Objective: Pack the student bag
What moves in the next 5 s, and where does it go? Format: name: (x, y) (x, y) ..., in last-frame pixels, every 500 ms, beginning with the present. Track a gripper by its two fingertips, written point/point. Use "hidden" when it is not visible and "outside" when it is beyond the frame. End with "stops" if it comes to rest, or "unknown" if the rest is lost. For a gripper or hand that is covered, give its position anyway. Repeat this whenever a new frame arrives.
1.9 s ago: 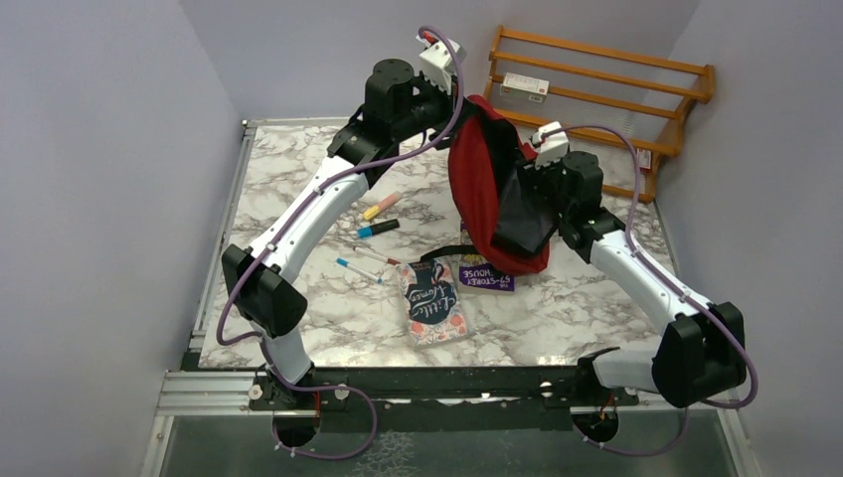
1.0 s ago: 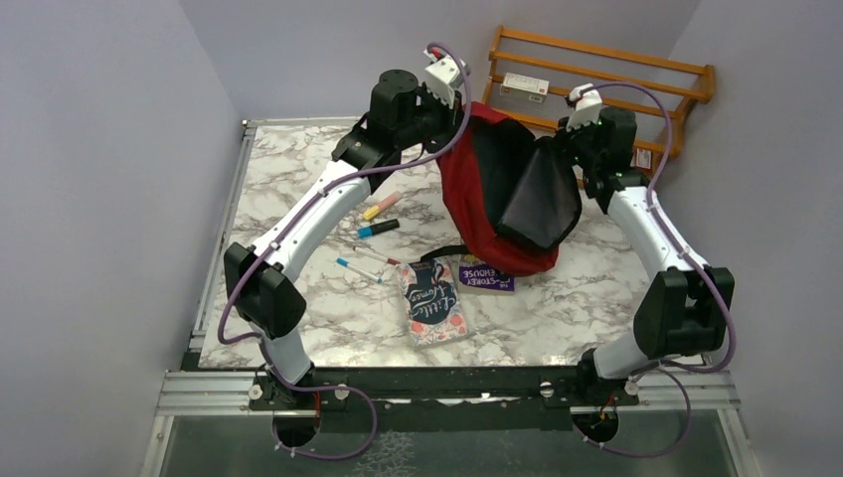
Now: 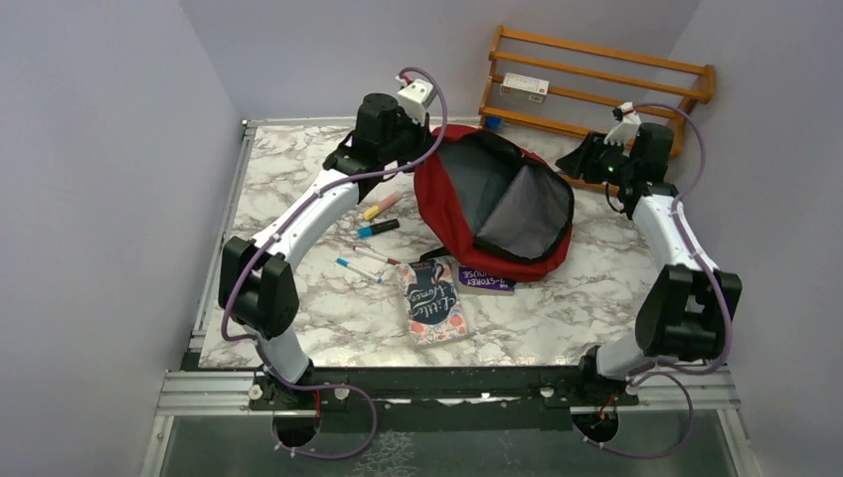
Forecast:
robot's left gripper: (433, 139)/(433, 139) (421, 161)/(424, 162) (397, 163)/(427, 169) (355, 179)/(389, 175) (357, 228)/(386, 217) (386, 290)/(416, 283) (398, 304)/(423, 299) (410, 305)/(415, 303) (409, 305)/(411, 304) (410, 305)/(412, 304) (380, 296)/(393, 291)
robot's right gripper: (558, 162)/(571, 163) (549, 177)/(561, 179) (508, 221)/(520, 223) (521, 222)/(535, 228) (514, 238)/(535, 245) (476, 296)/(495, 298) (457, 316)/(480, 318) (459, 316)/(482, 321) (452, 311)/(474, 319) (443, 311)/(454, 319) (453, 312)/(458, 314)

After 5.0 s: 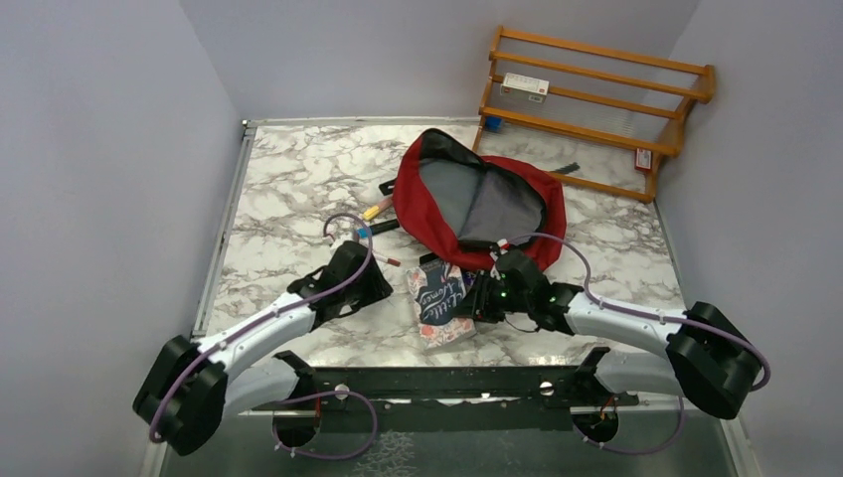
floral Little Women book: (440, 303) (445, 298) (448, 260) (453, 272) (455, 279) (455, 270) (434, 247) (392, 206) (372, 189) (363, 194) (355, 195)
robot's left gripper: (377, 295)/(391, 289) (365, 240)/(394, 239) (410, 213)/(429, 240) (421, 223)/(431, 257) (438, 253)/(437, 274) (437, 270)/(436, 277) (416, 233)/(420, 238) (373, 197)/(380, 199) (367, 194)/(374, 195) (356, 199)/(363, 200) (345, 206)/(352, 206)
robot's right gripper: (454, 313)/(459, 315) (464, 320)/(469, 319) (467, 274)/(471, 269) (480, 285)/(482, 277) (481, 290)/(482, 281) (481, 283)/(482, 274) (490, 263)/(506, 235) (473, 221)/(504, 215) (453, 201)/(483, 202) (464, 195)/(492, 197) (481, 204)/(494, 203)

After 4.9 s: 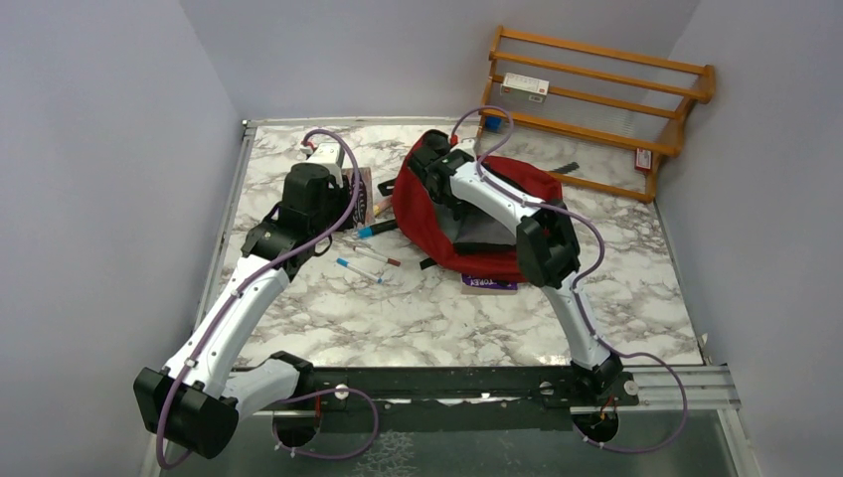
red backpack with grey lining: (473, 209) (473, 209) (468, 211) (460, 209) (456, 207) (455, 207) stops
floral Little Women book: (350, 198) (366, 187) (402, 178) (420, 179) (432, 183) hidden hidden hidden (465, 194) stops
robot's left gripper: (345, 206)/(352, 206) (362, 194)/(369, 195) (394, 184)/(400, 184) (411, 189)/(416, 187) (425, 190)/(429, 187) (439, 190)/(442, 188) (463, 188)/(466, 185) (479, 186)/(482, 183) (471, 192)/(486, 182) (452, 193)/(474, 183) (426, 193)/(453, 185)
robot's right gripper: (475, 203)/(495, 202) (489, 193)/(489, 193) (485, 176)/(485, 176) (477, 168)/(477, 168) (472, 162)/(472, 162) (464, 161)/(464, 161) (460, 163)/(460, 163) (459, 165)/(459, 165) (462, 165)/(462, 165) stops

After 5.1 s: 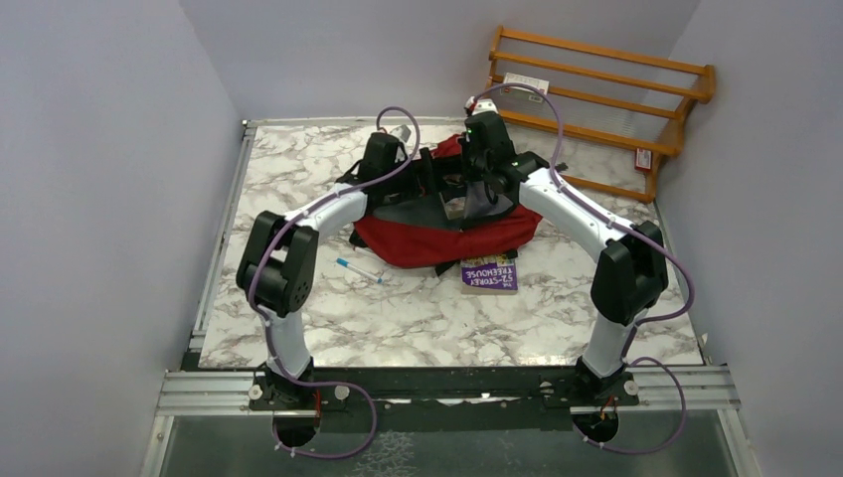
robot's left gripper: (420, 194)/(447, 187) (412, 220)/(443, 221) (436, 259)/(465, 267) (448, 280)/(475, 286) (453, 280)/(481, 283) (454, 263)/(483, 263) (452, 258)/(481, 260) (453, 271)/(472, 274) (451, 283)/(470, 287) (452, 285)/(461, 286) (454, 283)/(457, 283)
robot's right gripper: (467, 165)/(469, 165) (462, 180)/(485, 176) (498, 244)/(523, 246) (503, 271)/(527, 276) (498, 271)/(517, 275) (498, 278)/(517, 282) (496, 276)/(514, 280) (490, 296)/(502, 299) (498, 293)/(517, 298) (493, 287)/(511, 295) (488, 283)/(502, 294)

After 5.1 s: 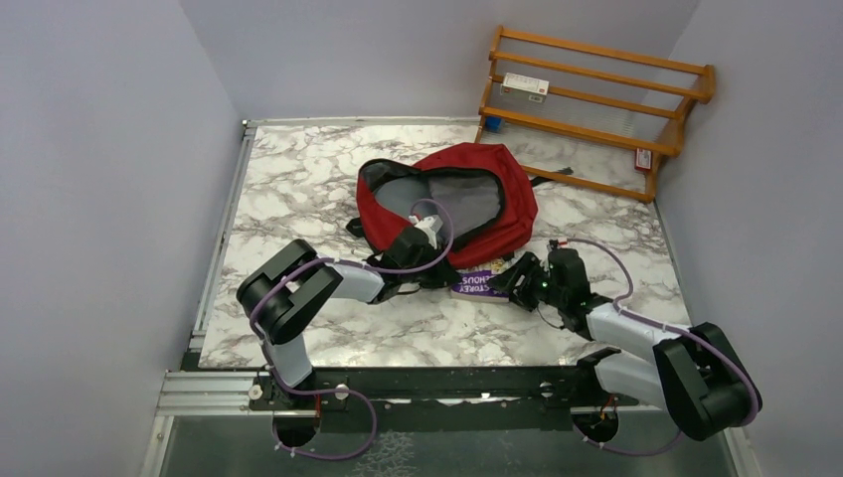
purple Treehouse book: (483, 277) (503, 266) (543, 236) (528, 209) (458, 213) (448, 236) (445, 243) (442, 235) (414, 210) (356, 200) (346, 196)
robot's left gripper: (455, 283)/(458, 283) (456, 282)/(463, 282) (433, 274)/(455, 278) (411, 213)/(440, 221) (387, 185)/(415, 213) (397, 191)/(417, 229) (428, 219)/(432, 245) (433, 230)/(434, 237) (402, 191)/(407, 196) (349, 194)/(356, 195) (330, 189)/(337, 189)
robot's right gripper: (488, 282)/(499, 293) (499, 287)/(502, 290) (552, 270)/(558, 274) (537, 234)/(543, 234) (493, 239)/(496, 234) (488, 258)/(489, 252) (486, 261)/(486, 255) (487, 252)/(487, 245) (498, 228)/(515, 209) (465, 203)/(489, 190) (440, 214)/(463, 199)

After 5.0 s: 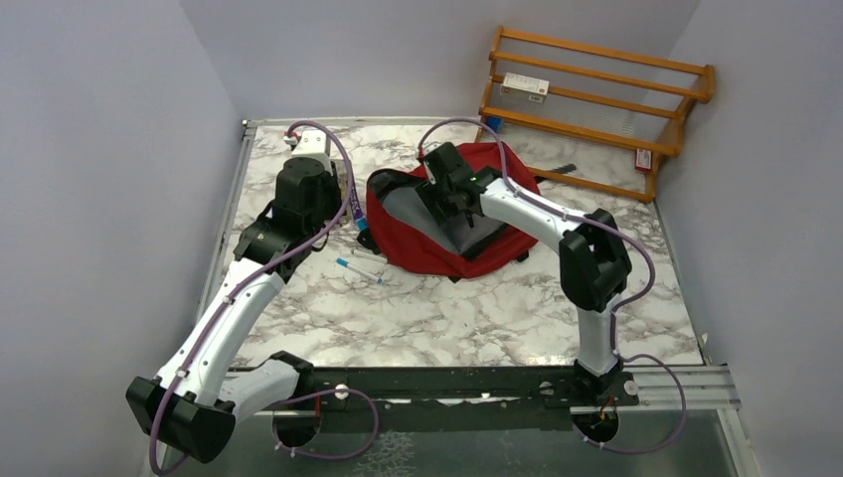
purple Treehouse book: (346, 196) (346, 196) (353, 199) (364, 204) (404, 195) (415, 211) (424, 204) (433, 196) (444, 193) (458, 198) (461, 198)
robot's left gripper: (330, 189)/(337, 189) (331, 192)/(338, 192) (336, 196)/(343, 195) (355, 200)/(362, 199) (391, 190)/(397, 189) (399, 208)/(403, 205) (414, 199)/(417, 196) (425, 187)/(428, 184) (440, 184)/(443, 181) (463, 183)/(465, 180) (464, 187)/(471, 180)
robot's right gripper: (440, 214)/(463, 199) (437, 216)/(458, 199) (446, 207)/(449, 203) (452, 188)/(452, 188) stops

